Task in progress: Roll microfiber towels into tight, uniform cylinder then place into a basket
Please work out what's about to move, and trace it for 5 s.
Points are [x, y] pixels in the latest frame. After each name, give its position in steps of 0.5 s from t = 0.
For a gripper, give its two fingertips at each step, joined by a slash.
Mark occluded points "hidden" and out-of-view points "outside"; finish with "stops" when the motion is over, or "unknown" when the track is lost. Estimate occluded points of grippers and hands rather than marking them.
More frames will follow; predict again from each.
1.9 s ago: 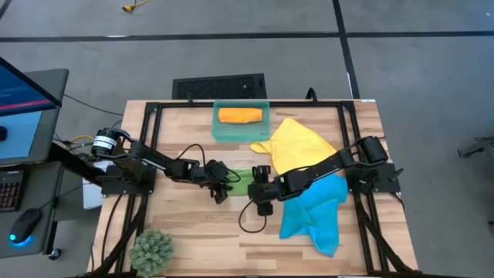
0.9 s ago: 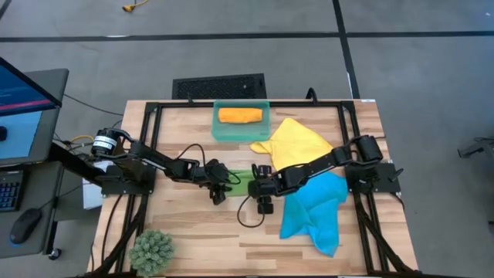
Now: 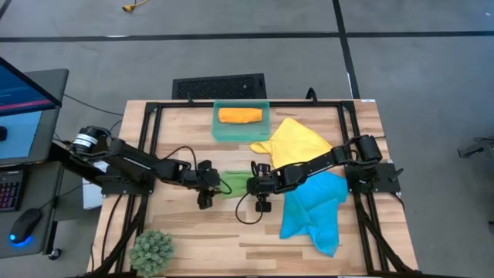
green microfiber towel: [239, 184] [239, 184] [239, 185] [237, 192] [235, 199] [234, 205] stops
robot's left gripper: [221, 185]/[221, 192] [224, 192]/[222, 200] [227, 190]/[226, 198] [228, 189]/[228, 192] [222, 210]/[222, 210] [219, 203]/[219, 204] [215, 205]/[215, 205] stops
robot's right gripper: [255, 193]/[255, 191] [255, 193]/[255, 192] [255, 193]/[255, 193] [255, 199]/[255, 198] [255, 219]/[255, 219] [250, 224]/[250, 223] [251, 226]/[251, 220] [243, 225]/[240, 220] [243, 215]/[239, 206] [246, 212]/[244, 204] [248, 210]/[247, 209]

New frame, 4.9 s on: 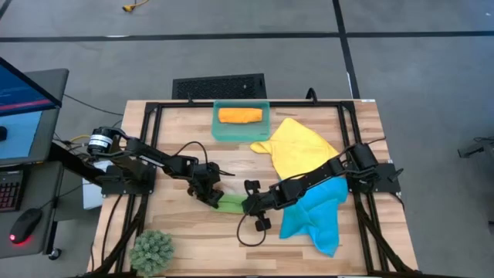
green microfiber towel: [231, 204] [230, 203] [229, 202] [229, 202] [228, 202] [228, 202] [226, 206] [225, 210] [222, 213] stops
robot's left gripper: [213, 206]/[216, 207] [214, 204]/[216, 208] [208, 189]/[209, 195] [215, 202]/[213, 210] [219, 198]/[217, 206] [218, 198]/[218, 201] [218, 217]/[217, 218] [216, 218]/[216, 219] [209, 219]/[209, 220] stops
robot's right gripper: [247, 210]/[247, 208] [248, 210]/[248, 209] [248, 211]/[248, 210] [248, 211]/[248, 210] [249, 212]/[248, 211] [249, 214]/[249, 212] [251, 223]/[251, 220] [249, 220]/[248, 217] [248, 216]/[246, 213] [241, 226]/[238, 222] [240, 223]/[234, 214]

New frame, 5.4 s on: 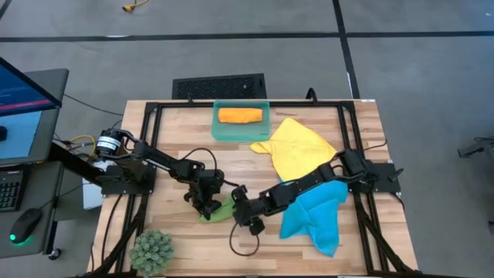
green microfiber towel: [219, 211] [219, 211] [220, 215] [222, 219] [222, 219] [222, 219] [223, 218] [223, 217] [224, 218] stops
robot's left gripper: [207, 219]/[208, 220] [207, 219]/[208, 220] [209, 217]/[210, 218] [208, 219]/[210, 224] [209, 219]/[209, 224] [203, 212]/[203, 218] [209, 215]/[207, 222] [213, 211]/[213, 217] [212, 213]/[213, 219] [210, 220]/[211, 225] [211, 220]/[212, 225]
robot's right gripper: [237, 216]/[233, 206] [235, 209]/[235, 208] [239, 227]/[239, 226] [239, 225]/[239, 225] [239, 227]/[239, 227] [240, 227]/[240, 227] [239, 226]/[239, 226] [239, 226]/[239, 226] [239, 230]/[239, 224] [239, 231]/[238, 223] [238, 234]/[235, 227]

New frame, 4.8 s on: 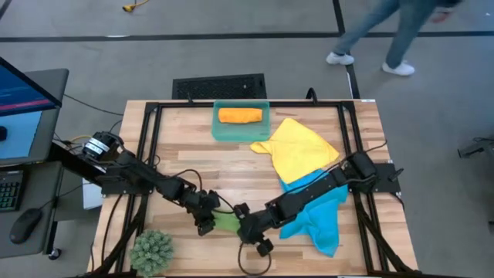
green microfiber towel: [225, 222] [224, 220] [224, 219] [224, 219] [225, 219] [225, 219] [225, 220] [225, 221] [225, 212] [225, 186] [229, 153]
robot's left gripper: [211, 220]/[212, 225] [211, 220]/[212, 225] [211, 220]/[212, 225] [211, 220]/[212, 225] [211, 220]/[212, 225] [211, 220]/[212, 225] [212, 220]/[214, 225] [214, 221]/[214, 221] [214, 213]/[214, 213] [217, 185]/[217, 185] [222, 151]/[222, 151]
robot's right gripper: [242, 240]/[238, 234] [238, 230]/[235, 222] [238, 228]/[236, 217] [234, 223]/[232, 213] [236, 222]/[234, 209] [237, 220]/[236, 206] [239, 224]/[239, 212] [238, 223]/[237, 221] [237, 217]/[237, 215] [236, 187]/[236, 185] [236, 154]/[236, 152]

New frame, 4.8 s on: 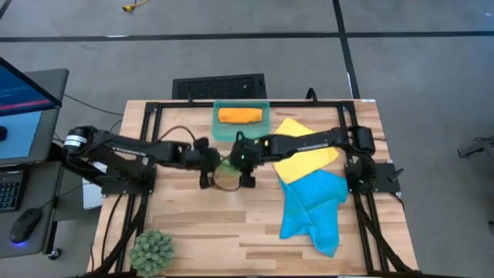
green microfiber towel: [227, 168] [233, 130] [236, 130] [239, 131] stops
robot's left gripper: [220, 166]/[220, 166] [223, 125]/[223, 125] [227, 114]/[227, 114] [226, 132]/[226, 132] [224, 136]/[224, 136] [222, 132]/[222, 136] [225, 128]/[225, 134] [223, 132]/[223, 137] [216, 127]/[217, 133] [217, 145]/[218, 151] [213, 153]/[214, 159]
robot's right gripper: [236, 169]/[236, 167] [241, 125]/[241, 123] [247, 114]/[246, 112] [248, 128]/[248, 126] [248, 133]/[247, 130] [249, 139]/[246, 130] [249, 138]/[246, 128] [252, 137]/[250, 127] [249, 133]/[249, 123] [237, 129]/[238, 119] [236, 122]/[236, 121]

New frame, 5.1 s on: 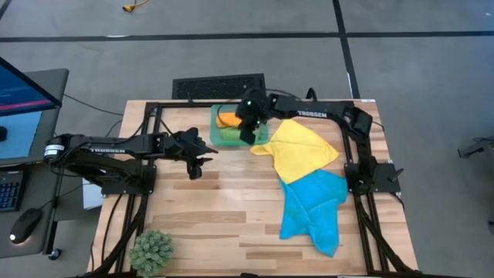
robot's right gripper: [236, 126]/[236, 126] [236, 135]/[237, 135] [237, 129]/[237, 129] [229, 136]/[229, 136] [232, 129]/[232, 129] [232, 125]/[232, 125] [246, 129]/[246, 129] [246, 139]/[246, 139] [246, 133]/[246, 133] [244, 132]/[244, 131] [237, 99]/[237, 99]

